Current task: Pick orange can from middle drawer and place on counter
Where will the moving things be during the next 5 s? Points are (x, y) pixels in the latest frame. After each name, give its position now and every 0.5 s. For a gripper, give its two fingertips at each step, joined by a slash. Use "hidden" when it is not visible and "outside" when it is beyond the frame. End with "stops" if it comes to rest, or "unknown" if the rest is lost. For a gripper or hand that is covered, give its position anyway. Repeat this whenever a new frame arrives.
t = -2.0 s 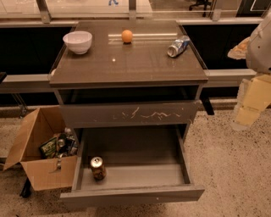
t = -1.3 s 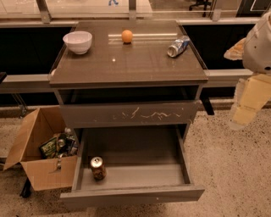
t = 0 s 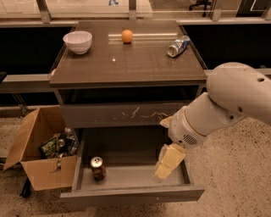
robot gripper with yellow fingers: (158, 180)/(160, 123) (152, 181)/(155, 126) (142, 183)/(144, 133) (134, 182)/(138, 139) (129, 181)/(135, 142) (126, 180)/(132, 142) (117, 177)/(123, 140) (107, 178)/(115, 142) (100, 180)/(110, 144) (95, 179)/(104, 149) (92, 173)/(98, 155)

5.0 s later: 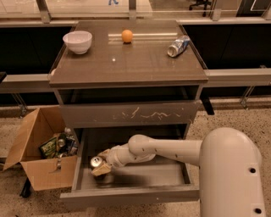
orange can: (98, 168) (102, 165) (110, 160) (115, 159) (119, 158) (122, 147) (124, 136) (126, 121) (128, 114) (133, 86) (133, 77)
robot gripper with yellow fingers: (92, 173)/(98, 155) (97, 169)/(102, 154) (106, 165)/(111, 149) (111, 164)/(116, 148) (117, 164)/(121, 146) (120, 153)/(122, 135) (123, 143)/(123, 124) (125, 128)/(124, 106) (127, 121)/(126, 99) (131, 93)/(132, 69) (132, 84)/(133, 58)

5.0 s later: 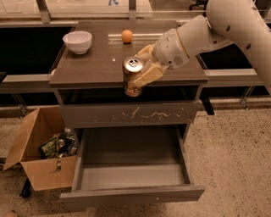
orange can: (133, 77) (131, 68) (130, 52) (130, 51) (131, 50) (132, 51) stops
robot gripper with yellow fingers: (132, 84)/(133, 58) (130, 74)/(132, 50) (125, 55)/(133, 36) (125, 52)/(134, 36) (125, 49)/(134, 36) (125, 50)/(134, 37) (124, 51)/(133, 38) (125, 53)/(134, 39) (124, 53)/(133, 39) (125, 53)/(134, 39) (124, 57)/(137, 37)

